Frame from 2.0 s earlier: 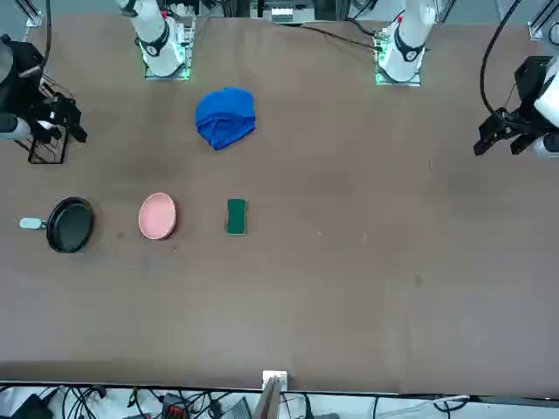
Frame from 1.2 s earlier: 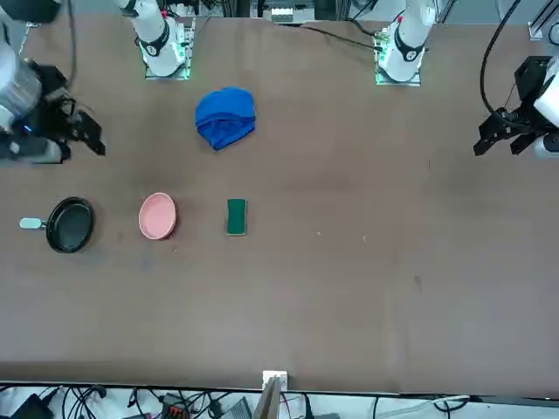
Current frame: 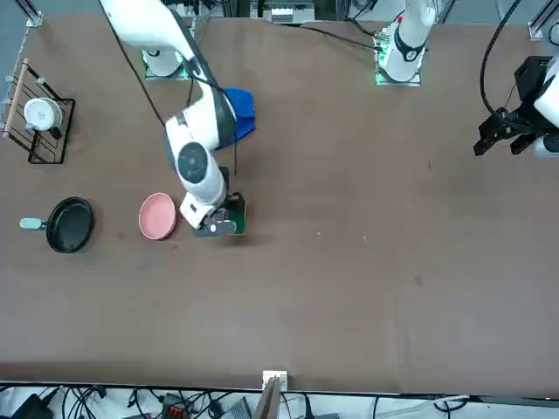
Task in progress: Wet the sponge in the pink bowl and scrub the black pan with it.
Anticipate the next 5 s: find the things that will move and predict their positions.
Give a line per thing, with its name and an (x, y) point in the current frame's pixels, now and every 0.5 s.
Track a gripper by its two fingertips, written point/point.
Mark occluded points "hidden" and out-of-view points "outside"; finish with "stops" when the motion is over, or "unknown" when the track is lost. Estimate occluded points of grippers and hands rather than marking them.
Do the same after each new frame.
green and yellow sponge: (237, 216) (237, 216) (237, 216) (237, 216) (237, 216) (233, 216) (190, 217) (165, 212) (155, 208) (155, 216) (154, 225)
left gripper: (242, 208)/(220, 209) (250, 209)/(226, 210) (250, 214)/(226, 215) (247, 214)/(229, 215) (243, 216)/(231, 216) (239, 216)/(228, 216) (197, 216)/(185, 216) (171, 211)/(160, 211) (161, 208)/(151, 209) (161, 215)/(150, 216) (160, 222)/(150, 223)

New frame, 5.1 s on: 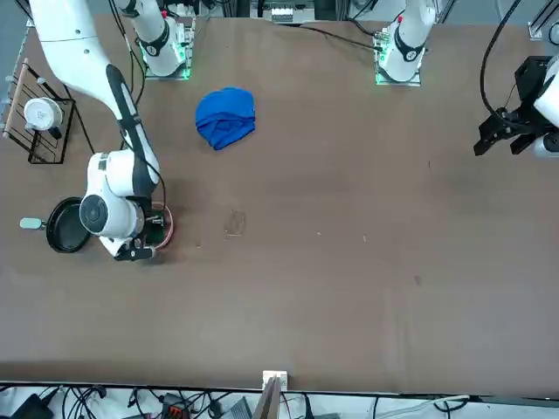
green and yellow sponge: (154, 227) (155, 223) (157, 220) (156, 220) (155, 222) (153, 220) (138, 218) (123, 216) (104, 217) (83, 220) (67, 222)
left gripper: (160, 223)/(149, 224) (161, 220)/(151, 222) (163, 217)/(152, 219) (161, 217)/(151, 219) (160, 219)/(150, 221) (159, 218)/(148, 220) (143, 216)/(133, 217) (128, 214)/(117, 215) (109, 215)/(99, 216) (89, 217)/(79, 218) (73, 219)/(62, 220)

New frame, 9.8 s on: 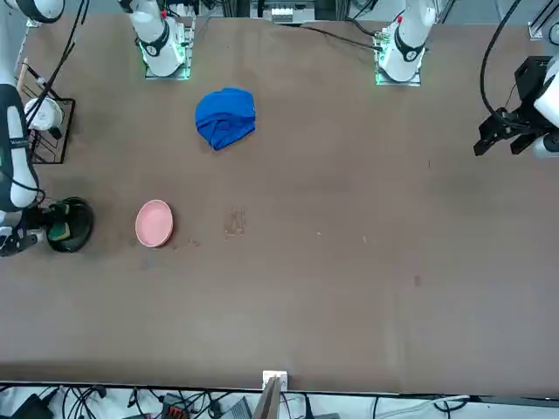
green and yellow sponge: (59, 222) (68, 229) (76, 229) (72, 218) (58, 217) (46, 230) (69, 233) (117, 232) (175, 226) (208, 221) (226, 218)
left gripper: (64, 216)/(54, 220) (73, 223)/(63, 228) (80, 224)/(71, 229) (74, 215)/(65, 218) (61, 212)/(52, 216) (47, 223)/(38, 226) (71, 227)/(61, 230) (122, 227)/(112, 231) (180, 221)/(170, 224) (214, 217)/(204, 219) (233, 216)/(223, 216)

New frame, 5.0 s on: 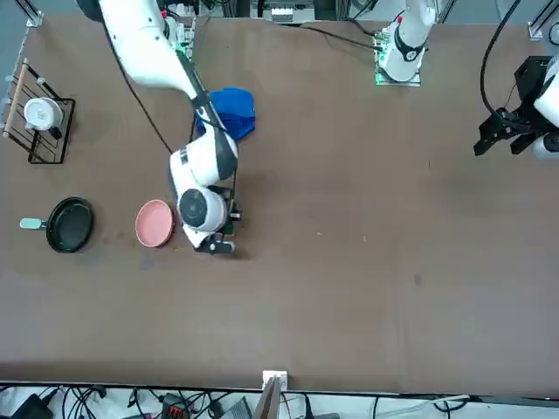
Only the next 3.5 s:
left gripper: (233, 216)/(223, 216) (236, 216)/(225, 216) (239, 217)/(221, 216) (231, 218)/(208, 216) (210, 219)/(185, 217) (171, 216)/(142, 214) (102, 196)/(67, 196) (76, 177)/(38, 182)

